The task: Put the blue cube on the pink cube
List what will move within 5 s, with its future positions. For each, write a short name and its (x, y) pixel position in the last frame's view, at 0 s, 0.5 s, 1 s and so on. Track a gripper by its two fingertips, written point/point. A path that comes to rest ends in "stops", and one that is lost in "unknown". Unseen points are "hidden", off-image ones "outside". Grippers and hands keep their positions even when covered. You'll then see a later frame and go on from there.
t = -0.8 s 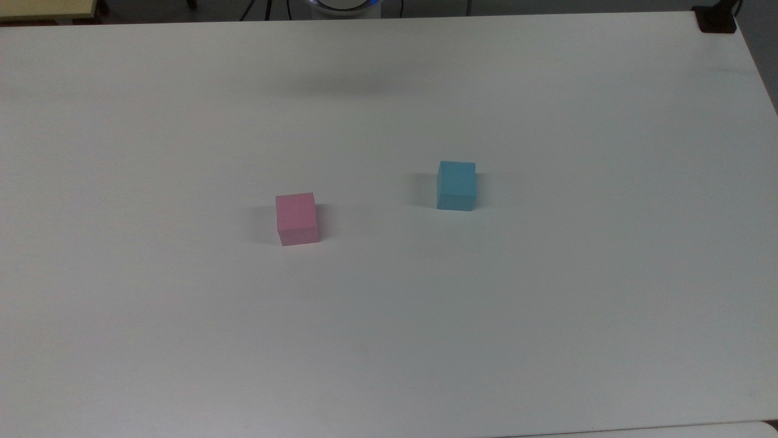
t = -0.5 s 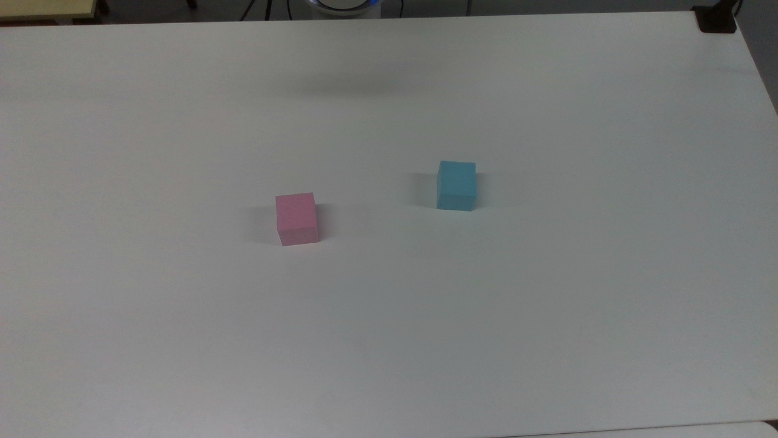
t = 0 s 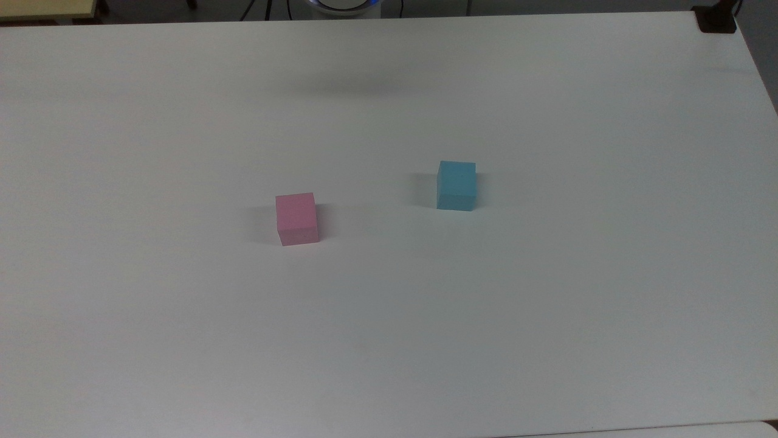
blue cube: (457, 186) (457, 186) (457, 186) (457, 186) (457, 186) (457, 186) (457, 186) (457, 186) (457, 186) (448, 181) (407, 144)
black two-finger gripper: outside outside outside outside (324, 95)/(393, 100) (383, 166)/(446, 171) (428, 183)/(486, 187) (437, 189)/(493, 193) (430, 191)/(485, 194) (426, 186)/(469, 189) (387, 151)/(425, 154)

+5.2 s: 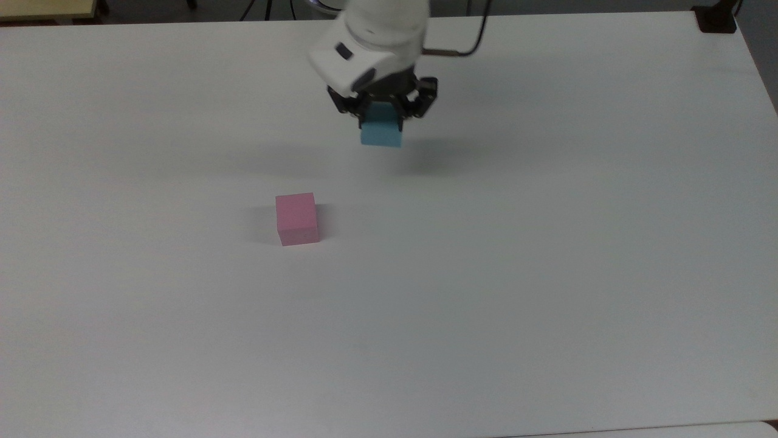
blue cube: (382, 120) (314, 101) (289, 139) (290, 176) (291, 194) (293, 198) stops
black two-finger gripper: (361, 128)/(400, 130) (291, 112)/(332, 111) (265, 148)/(306, 148) (267, 184)/(306, 184) (269, 202)/(306, 202) (271, 207)/(310, 208) (265, 206)/(309, 209) (224, 176)/(291, 187) (186, 28)/(258, 49) outside outside

